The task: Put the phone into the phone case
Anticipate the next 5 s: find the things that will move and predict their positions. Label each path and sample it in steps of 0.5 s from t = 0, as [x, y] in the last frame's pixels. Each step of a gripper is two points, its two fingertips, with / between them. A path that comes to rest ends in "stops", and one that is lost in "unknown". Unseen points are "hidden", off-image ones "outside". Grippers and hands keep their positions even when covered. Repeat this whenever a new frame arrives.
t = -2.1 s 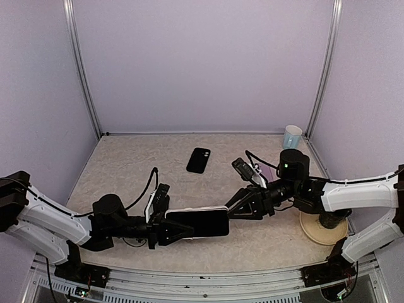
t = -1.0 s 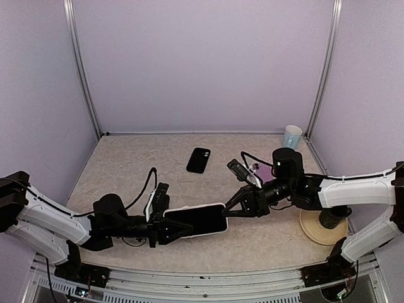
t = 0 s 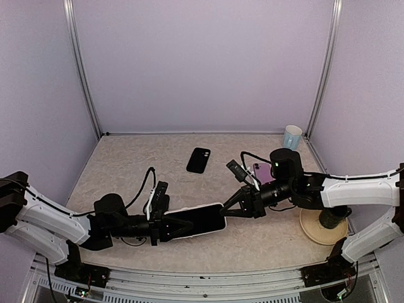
black phone in pale case: [194, 222] [194, 222] [194, 226] [195, 230] [196, 234] [198, 240] [198, 244] [198, 248] [198, 247] [198, 246] [202, 245]
robot's left gripper: [192, 222]/[192, 224] [192, 224]/[192, 225] [192, 225]/[193, 227] [192, 231]/[193, 234] [194, 236]/[195, 239] [195, 240]/[196, 243] [195, 245]/[195, 248] [195, 246]/[196, 249] [196, 244]/[197, 247] stops
robot's right gripper: [221, 211]/[221, 211] [221, 212]/[221, 210] [222, 211]/[221, 207] [220, 218]/[218, 212] [213, 237]/[211, 224] [203, 242]/[203, 229] [201, 241]/[201, 240] [201, 243]/[201, 240] [195, 247]/[197, 232] [195, 237]/[195, 235] [198, 234]/[198, 232]

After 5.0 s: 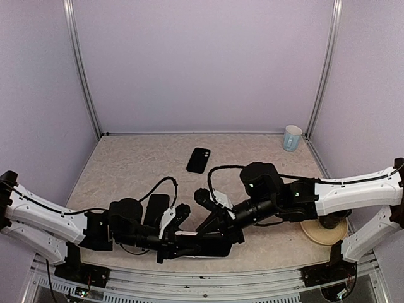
black phone in pale case: [203, 245] [206, 241] [199, 243] [192, 234] [187, 230] [187, 229] [187, 229] [187, 228] [188, 229] [192, 232] [194, 235]
robot's left gripper: [199, 244]/[200, 247] [202, 241]/[203, 244] [196, 243]/[197, 246] [190, 232]/[191, 235] [185, 229]/[185, 232] [185, 228]/[185, 230] [185, 228]/[185, 231] [184, 229]/[185, 231] [185, 230]/[186, 233] [190, 231]/[191, 233] [191, 235]/[192, 237]
robot's right gripper: [198, 234]/[198, 232] [204, 228]/[204, 223] [217, 220]/[216, 202] [225, 231]/[227, 208] [220, 235]/[221, 215] [212, 237]/[213, 225] [211, 231]/[210, 229] [211, 232]/[212, 221] [223, 226]/[229, 194] [214, 246]/[217, 209] [205, 252]/[204, 218]

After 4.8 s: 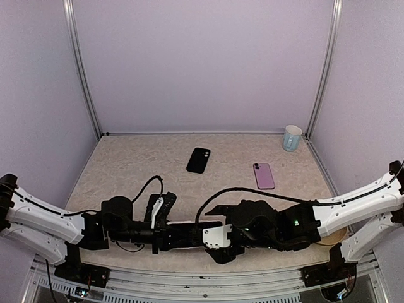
black phone in pale case: [194, 235] [194, 235] [196, 236] [199, 237] [203, 239] [206, 241] [207, 242] [207, 242] [208, 238] [209, 226] [211, 213]
robot's left gripper: [191, 235]/[192, 237] [191, 235]/[192, 237] [191, 234]/[192, 236] [188, 223]/[191, 228] [190, 220]/[194, 225] [192, 228]/[193, 230] [194, 229]/[195, 231] [177, 213]/[183, 221] [160, 200]/[171, 210] [152, 198]/[167, 206] [145, 198]/[161, 204]
robot's right gripper: [206, 250]/[207, 215] [203, 247]/[203, 219] [203, 246]/[203, 221] [209, 249]/[209, 223] [211, 249]/[211, 223] [214, 252]/[213, 226] [216, 254]/[215, 228] [215, 257]/[214, 230] [215, 254]/[217, 228] [206, 244]/[216, 222] [203, 229]/[221, 215]

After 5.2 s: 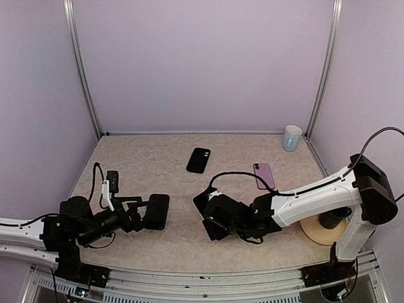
black phone in pale case: [211, 208] [211, 210] [209, 211] [206, 212] stops
robot's left gripper: [141, 199]/[156, 203] [139, 201]/[153, 204] [138, 202]/[152, 205] [136, 201]/[150, 203] [135, 203]/[149, 205] [135, 204]/[149, 206] [134, 204]/[149, 206] [134, 201]/[150, 202] [141, 198]/[160, 199] stops
robot's right gripper: [206, 224]/[226, 214] [204, 219]/[224, 216] [200, 216]/[221, 217] [196, 213]/[216, 217] [196, 214]/[215, 218] [192, 216]/[215, 219] [192, 218]/[217, 220] [201, 206]/[230, 206] [231, 185]/[258, 186] [257, 176]/[281, 178] [258, 180]/[281, 180]

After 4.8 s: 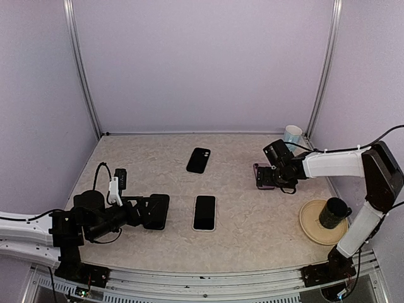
purple phone: [264, 176] [264, 176] [264, 176] [264, 176] [262, 177] [258, 181] [252, 184] [236, 189] [220, 195] [207, 209] [201, 213]
robot's left gripper: [143, 198]/[161, 199] [142, 197]/[160, 197] [142, 197]/[159, 197] [141, 198]/[158, 198] [141, 199]/[157, 199] [142, 200]/[159, 200] [148, 201]/[165, 202] [155, 195]/[173, 197] [165, 200]/[181, 203] [170, 202]/[185, 205] [174, 202]/[187, 208]
robot's right gripper: [260, 179]/[283, 181] [257, 179]/[279, 180] [256, 177]/[277, 177] [255, 176]/[273, 175] [257, 176]/[271, 175] [254, 182]/[269, 179] [244, 185]/[259, 180] [228, 190]/[242, 181] [214, 206]/[226, 191] [203, 223]/[212, 203] [199, 223]/[207, 202]

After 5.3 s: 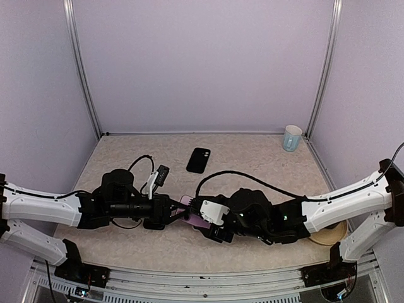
purple phone: [201, 213] [202, 212] [201, 209] [196, 201] [191, 199] [191, 201] [191, 203] [191, 203] [192, 205] [194, 203] [204, 198]
robot's left gripper: [179, 205]/[190, 209] [188, 209]/[190, 209] [188, 207]/[190, 207] [181, 196]/[182, 195] [175, 198]/[177, 196] [174, 201]/[175, 199] [175, 202]/[176, 199] [175, 202]/[176, 196] [169, 198]/[172, 181] [158, 188]/[160, 183] [167, 196]/[168, 207]
robot's right gripper: [198, 227]/[206, 204] [199, 226]/[207, 204] [197, 225]/[209, 198] [195, 224]/[209, 194] [202, 218]/[211, 198] [201, 213]/[208, 199] [204, 207]/[206, 202] [205, 204]/[206, 203] [207, 207]/[207, 206] [209, 211]/[210, 209] [214, 220]/[215, 218]

